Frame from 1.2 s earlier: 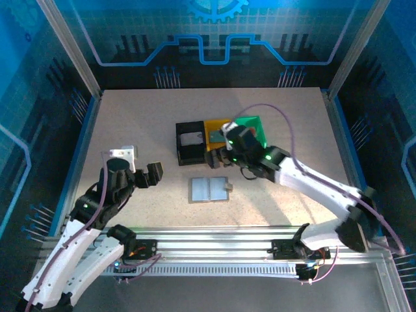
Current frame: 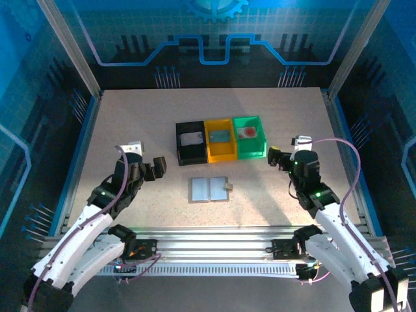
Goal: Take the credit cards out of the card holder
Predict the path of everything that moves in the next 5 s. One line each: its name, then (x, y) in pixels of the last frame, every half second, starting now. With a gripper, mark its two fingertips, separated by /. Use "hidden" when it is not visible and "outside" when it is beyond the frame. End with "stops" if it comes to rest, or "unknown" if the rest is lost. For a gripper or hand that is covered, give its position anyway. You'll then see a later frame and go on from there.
robot's left gripper: (135, 161)/(160, 158) (137, 160)/(162, 157) (137, 159)/(162, 157) (137, 159)/(162, 156) (138, 161)/(162, 158) (129, 153)/(153, 149) (129, 152)/(151, 149) (133, 146)/(155, 145) (134, 145)/(155, 143) stops
robot's right gripper: (275, 147)/(300, 150) (285, 142)/(310, 147) (288, 143)/(311, 149) (283, 144)/(306, 147) (270, 147)/(292, 145) stops

